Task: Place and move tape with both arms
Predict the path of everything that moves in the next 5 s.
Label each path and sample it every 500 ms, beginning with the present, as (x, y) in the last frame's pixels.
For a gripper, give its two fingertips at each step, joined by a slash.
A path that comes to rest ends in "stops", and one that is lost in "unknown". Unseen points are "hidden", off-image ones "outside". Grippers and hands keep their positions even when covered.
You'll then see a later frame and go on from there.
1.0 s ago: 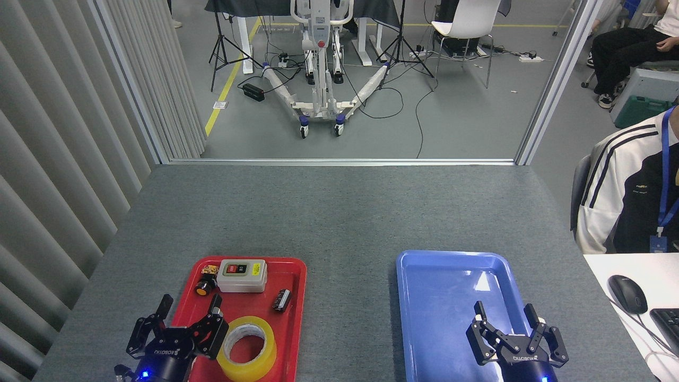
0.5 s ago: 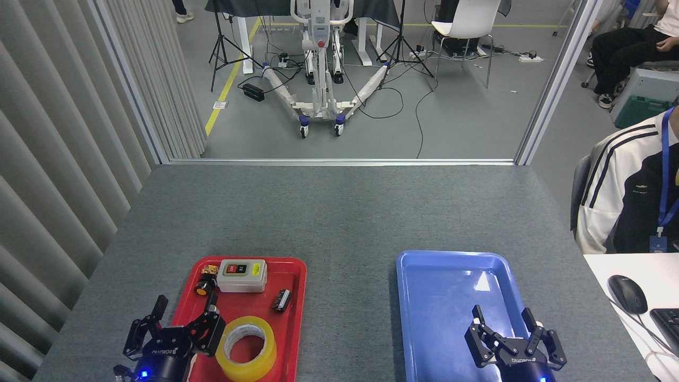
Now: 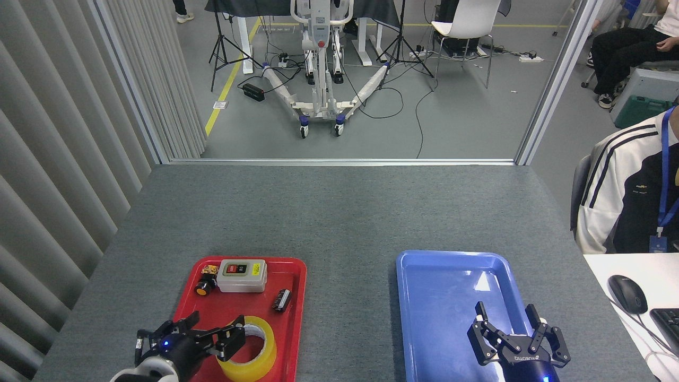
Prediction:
yellow tape roll: (246, 348) (246, 348) (244, 348) (275, 322) (333, 323) (362, 329) (371, 335) (376, 340) (400, 329) (436, 308) (478, 307)
robot's left gripper: (202, 314)/(243, 318) (216, 304)/(247, 326) (220, 328)/(230, 336) (256, 319)/(256, 319) (330, 303)/(330, 303) (359, 322)/(359, 322) (367, 326)/(367, 326) (371, 330)/(374, 333) (330, 303)/(337, 308) (247, 294)/(252, 293) (206, 292)/(226, 298)
robot's right gripper: (524, 306)/(478, 305) (526, 305)/(480, 304) (526, 306)/(479, 304) (527, 305)/(480, 304) (514, 299)/(469, 306) (458, 314)/(430, 352) (398, 339)/(375, 380) (369, 360)/(367, 365) (384, 350)/(384, 350) (413, 329)/(413, 329) (462, 307)/(462, 307)

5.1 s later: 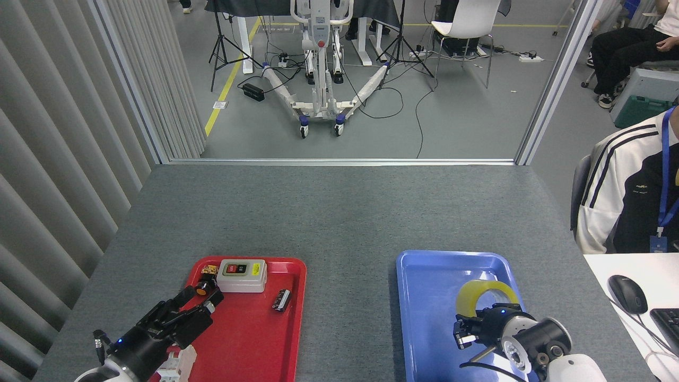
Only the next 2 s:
yellow tape roll: (487, 308) (483, 320) (474, 318) stops
robot's left gripper: (198, 288)/(222, 293) (174, 290)/(213, 292) (174, 282)/(218, 290) (166, 285)/(213, 291) (169, 286)/(216, 291)
robot's right gripper: (466, 316)/(462, 318) (493, 319)/(453, 332) (515, 280)/(470, 282) (532, 288)/(485, 285) (532, 290)/(485, 287)

